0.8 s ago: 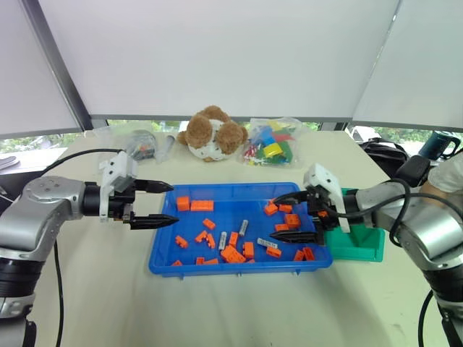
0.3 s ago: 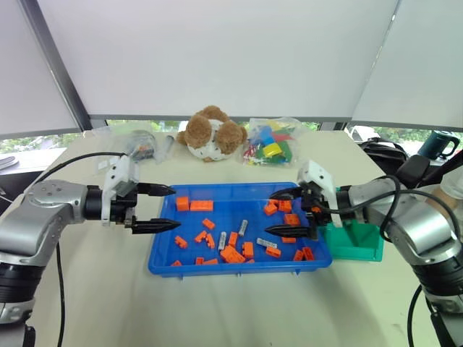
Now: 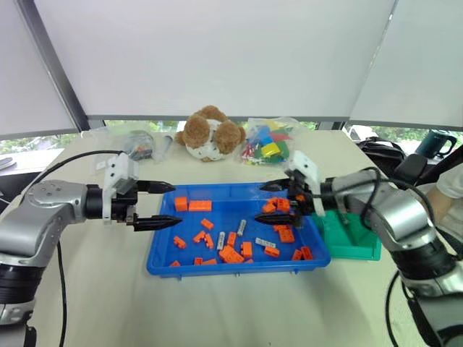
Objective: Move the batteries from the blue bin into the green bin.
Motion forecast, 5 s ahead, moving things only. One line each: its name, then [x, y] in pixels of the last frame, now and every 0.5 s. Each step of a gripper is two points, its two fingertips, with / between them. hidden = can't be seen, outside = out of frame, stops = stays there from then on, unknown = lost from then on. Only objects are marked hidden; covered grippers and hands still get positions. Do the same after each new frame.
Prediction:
silver battery: [221, 241] [221, 241] [221, 241] [221, 234] [214, 231] [211, 228] [209, 227] [207, 227] [206, 227] [211, 226] [276, 201]
silver battery: [265, 244] [265, 244] [265, 244] [265, 244] hidden hidden hidden hidden hidden hidden [270, 230]
right gripper: [259, 188]/[254, 218] [224, 213]/[217, 241] [216, 225]/[215, 254] [216, 223]/[218, 247] [213, 226]/[216, 239] [212, 224]/[215, 235] [204, 210]/[206, 231] [200, 206]/[200, 234] [197, 206]/[198, 236] [206, 218]/[208, 233] [274, 201]/[275, 206]

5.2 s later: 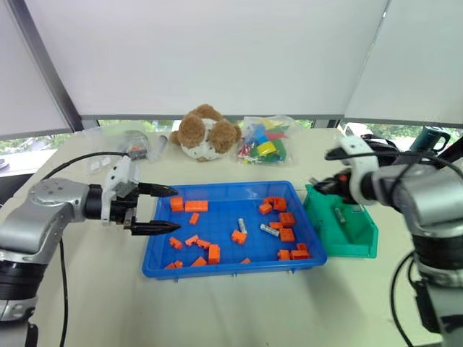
silver battery: [318, 184] [345, 232] hidden hidden [342, 235] [343, 235] [347, 236] [350, 238] hidden hidden [353, 240]
silver battery: [242, 226] [242, 226] [245, 227] [243, 226] [243, 225] [309, 204] [334, 227] [337, 229] hidden hidden [341, 231]
silver battery: [270, 230] [270, 230] [273, 231] [271, 230] hidden hidden [273, 230] [275, 230] [274, 230] [274, 232] [302, 186]
left gripper: [179, 192]/[181, 226] [182, 195]/[184, 228] [182, 192]/[184, 222] [183, 194]/[186, 226] [183, 192]/[187, 224] [186, 192]/[189, 224] [189, 193]/[191, 226] stops
right gripper: [315, 185]/[315, 189] [344, 189]/[324, 219] [257, 187]/[241, 221] [240, 194]/[236, 225] [242, 223]/[240, 229] [305, 204]/[304, 209] [341, 183]/[331, 213] [288, 205]/[270, 228] [274, 220]/[262, 244] [271, 227]/[266, 237] [298, 185]/[296, 189]

